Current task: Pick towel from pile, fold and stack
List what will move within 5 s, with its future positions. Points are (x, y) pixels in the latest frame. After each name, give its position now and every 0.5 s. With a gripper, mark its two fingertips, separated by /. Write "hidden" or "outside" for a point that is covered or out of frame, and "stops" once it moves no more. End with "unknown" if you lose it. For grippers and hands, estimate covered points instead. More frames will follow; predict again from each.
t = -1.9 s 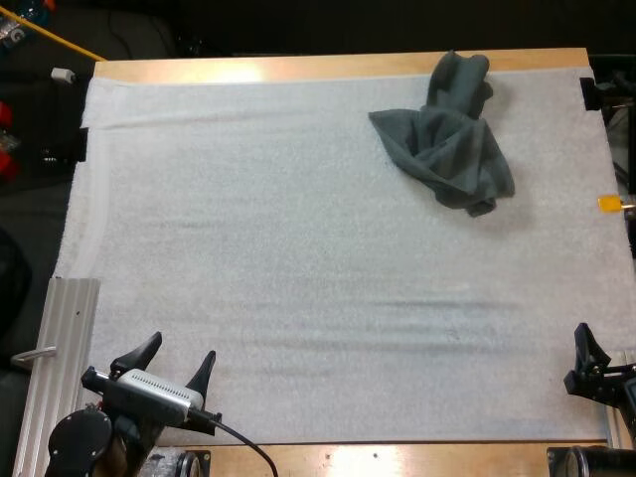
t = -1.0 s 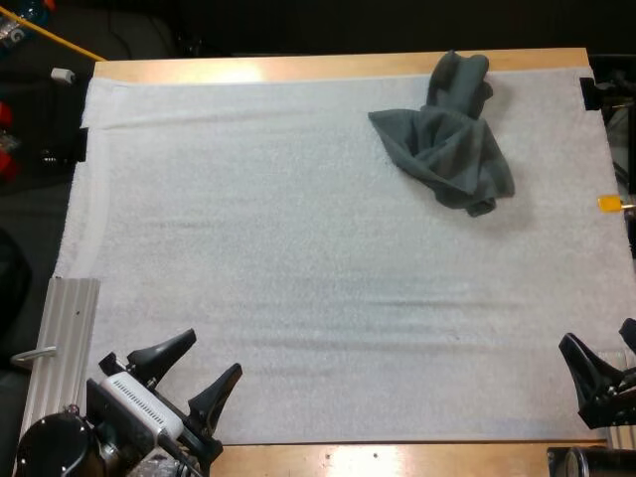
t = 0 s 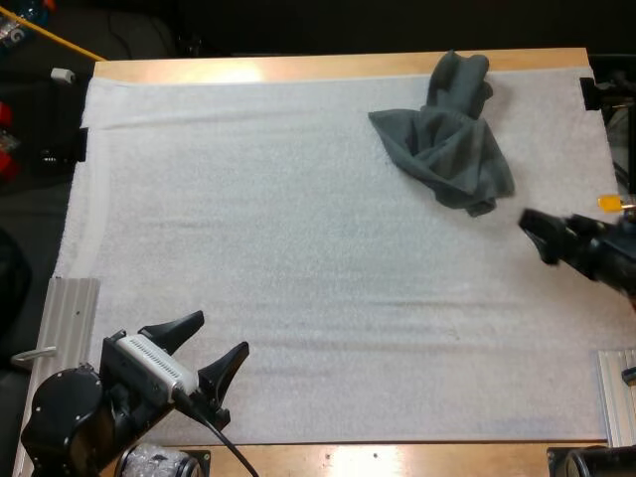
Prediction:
dark gray towel: (447, 157) (447, 157) (447, 157) (447, 157) (446, 155) (456, 159) (448, 205) (433, 262) (417, 274) (401, 285) (386, 296)
robot's right gripper: (522, 218)/(574, 206) (473, 168)/(516, 178) (458, 162)/(485, 181) (462, 170)/(487, 190) (468, 169)/(468, 169) (484, 120)/(484, 120) (498, 147)/(498, 147) (430, 197)/(431, 197) (334, 198)/(334, 197) (412, 292)/(412, 292) (492, 242)/(493, 241)

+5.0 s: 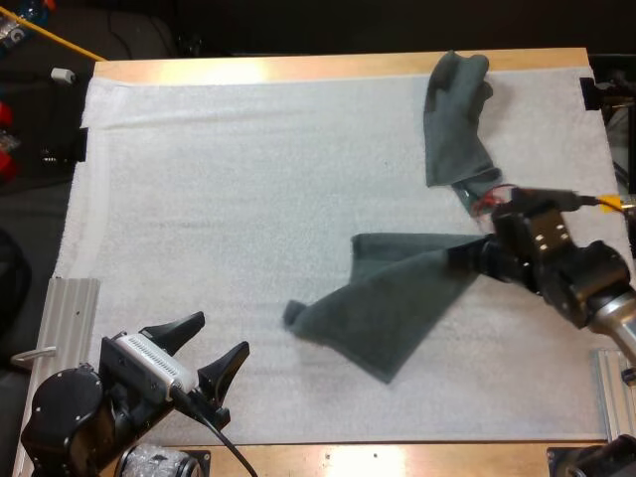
dark gray towel: (386, 296) (399, 294) (405, 294) (405, 294) (405, 294) (405, 294) (408, 295) (416, 306) (425, 314) stops
robot's left gripper: (205, 324)/(244, 347) (205, 324)/(244, 347) (205, 324)/(244, 348) (211, 364)/(249, 379) (210, 385)/(247, 397) (209, 389)/(247, 400) (209, 389)/(247, 401) (211, 384)/(248, 400) (251, 364)/(284, 384) (290, 338)/(322, 350) (315, 344)/(343, 349)
robot's right gripper: (492, 242)/(493, 241) (490, 249)/(517, 242) (474, 295)/(516, 280) (411, 346)/(449, 331) (390, 355)/(427, 348) (389, 357)/(419, 351) (404, 354)/(405, 354) (474, 368)/(474, 368) (497, 385)/(497, 384) (487, 377)/(487, 377) (483, 374)/(484, 374)

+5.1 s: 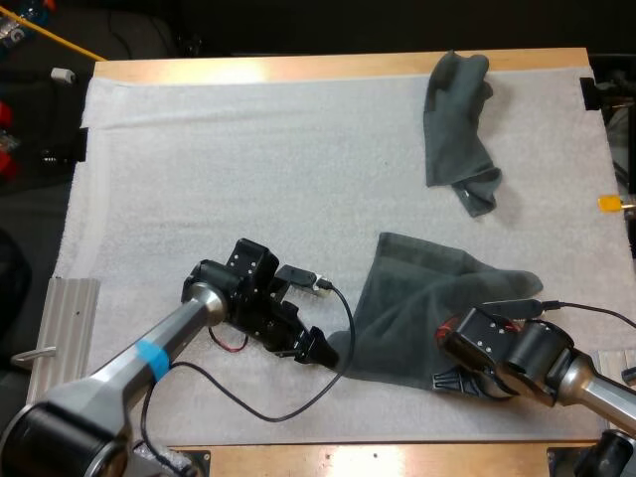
dark gray towel: (426, 316) (426, 316) (417, 319) (407, 322) (385, 342) (374, 348) (370, 328) (370, 317) stops
robot's left gripper: (318, 345)/(346, 349) (331, 348)/(349, 349) (353, 368)/(354, 368) (346, 341)/(346, 342) (317, 334)/(318, 334) (288, 344)/(289, 345) (325, 284)/(326, 285) (313, 258)/(314, 258) (297, 249)/(306, 249) (300, 221)/(325, 223) (284, 214)/(310, 223)
robot's right gripper: (483, 374)/(484, 374) (483, 374)/(484, 374) (481, 372)/(482, 372) (467, 333)/(468, 333) (477, 323)/(477, 323) (441, 332)/(441, 332) (432, 270)/(432, 270) (438, 252)/(439, 253) (429, 235)/(441, 238) (412, 207)/(442, 212) (437, 218)/(467, 215)

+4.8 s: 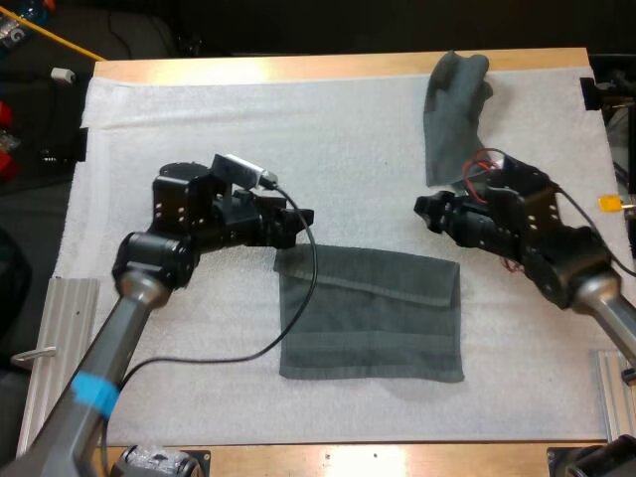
dark gray towel: (370, 314) (370, 314) (370, 314) (370, 314) (370, 314) (368, 308) (366, 297) (366, 297) (366, 297) (367, 294) (369, 291)
robot's left gripper: (294, 200)/(319, 206) (253, 248)/(284, 260) (231, 297)/(265, 307) (231, 296)/(264, 307) (231, 296)/(264, 307) (230, 302)/(264, 312) stops
robot's right gripper: (423, 204)/(454, 203) (453, 241)/(454, 241) (416, 285)/(416, 285) (397, 296)/(397, 296) (375, 299)/(375, 299) (374, 250)/(374, 250) (387, 164)/(387, 164) (411, 227)/(411, 227) (425, 276)/(425, 276) (424, 261)/(424, 261) (442, 202)/(442, 202)

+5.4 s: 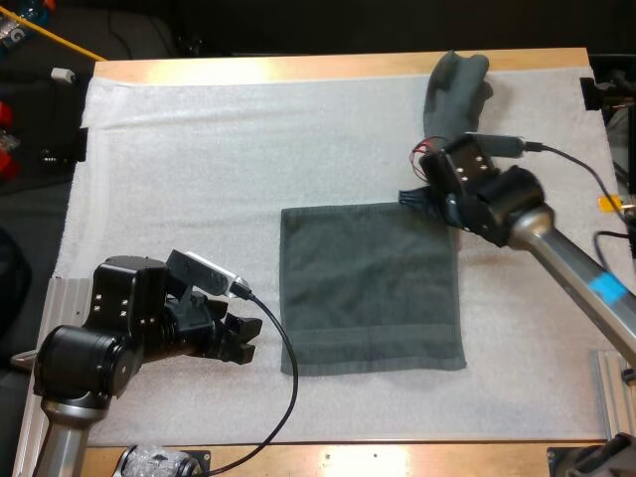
robot's left gripper: (230, 305)/(263, 316) (229, 311)/(262, 321) (233, 345)/(264, 356) (230, 371)/(260, 382) (239, 383)/(267, 393) (239, 383)/(267, 393) (242, 369)/(270, 382) (255, 363)/(281, 371) (282, 355)/(310, 362) (297, 357)/(323, 358) (309, 365)/(322, 365)
robot's right gripper: (457, 192)/(457, 192) (485, 230)/(499, 226) (463, 316)/(507, 305) (459, 371)/(500, 363) (448, 355)/(483, 360) (447, 356)/(472, 363) (461, 359)/(462, 359) (477, 361)/(478, 361) stops

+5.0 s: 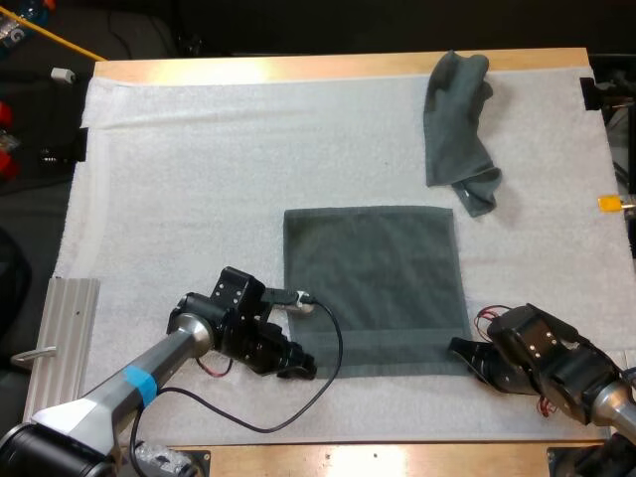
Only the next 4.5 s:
dark gray towel: (375, 291) (375, 302) (365, 326) (360, 303) (358, 292) (359, 288) stops
robot's left gripper: (309, 365)/(322, 365) (304, 377)/(305, 377) (297, 391)/(297, 391) (318, 336)/(318, 336) (302, 289)/(303, 289) (298, 279)/(299, 279) (285, 276)/(311, 272) (290, 265)/(314, 265) (267, 295)/(293, 299) (239, 332)/(269, 340)
robot's right gripper: (478, 362)/(480, 362) (478, 363)/(479, 363) (475, 355)/(477, 355) (436, 296)/(437, 297) (443, 265)/(444, 265) (446, 258)/(447, 259) (421, 231)/(451, 241) (418, 237)/(454, 233) (455, 270)/(495, 261) (479, 295)/(521, 284)

